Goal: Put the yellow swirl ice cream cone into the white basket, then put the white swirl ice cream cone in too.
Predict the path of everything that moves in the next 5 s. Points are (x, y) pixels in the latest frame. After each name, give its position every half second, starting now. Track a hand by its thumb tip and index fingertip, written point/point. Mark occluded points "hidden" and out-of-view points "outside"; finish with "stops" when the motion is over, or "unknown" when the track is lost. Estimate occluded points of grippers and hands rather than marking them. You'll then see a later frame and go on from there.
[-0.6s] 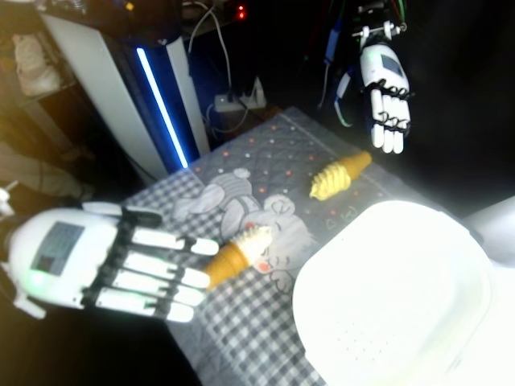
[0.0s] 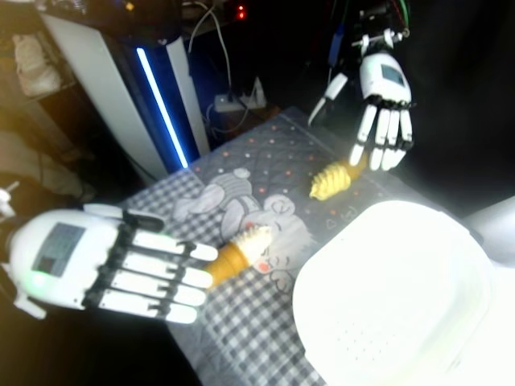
yellow swirl ice cream cone: (339, 176) (338, 175) (337, 175) (336, 168) (336, 150) (361, 180) (404, 240) (417, 262) (420, 268) stops
left robot hand: (163, 224)/(216, 254) (164, 226)/(217, 254) (166, 228)/(218, 254) (167, 229)/(219, 254) (168, 229)/(221, 254) (172, 230)/(224, 254) (178, 232)/(229, 255) (177, 221)/(228, 241) (175, 201)/(237, 205) (191, 214)/(250, 230) (216, 239)/(274, 244)
right robot hand: (311, 124)/(353, 163) (316, 137)/(351, 174) (321, 151)/(350, 185) (323, 152)/(349, 185) (321, 135)/(350, 169) (344, 166)/(379, 198) (383, 228)/(425, 257) (347, 192)/(431, 244) (327, 113)/(407, 124) (304, 101)/(377, 115) (307, 114)/(376, 133)

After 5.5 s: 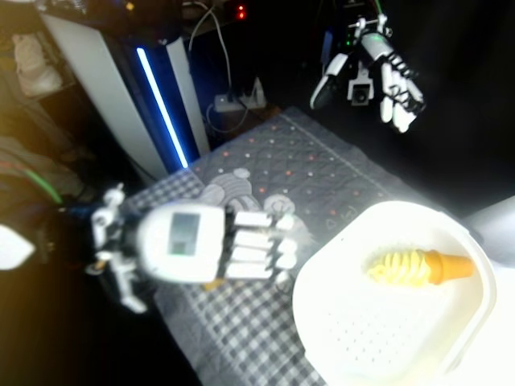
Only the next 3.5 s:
white swirl ice cream cone: (237, 256) (237, 256) (236, 255) hidden hidden (332, 314) stops
left robot hand: (234, 221)/(291, 222) (229, 234)/(277, 248) (234, 240)/(266, 254) (323, 243)/(364, 264) (367, 239)/(444, 267) (344, 223)/(475, 254) (310, 201)/(449, 177) (198, 151)/(251, 155)
right robot hand: (313, 107)/(385, 121) (315, 109)/(389, 119) (316, 109)/(388, 119) (316, 111)/(386, 124) (315, 114)/(383, 128) (314, 114)/(382, 129) (313, 98)/(406, 121) (314, 38)/(397, 82)

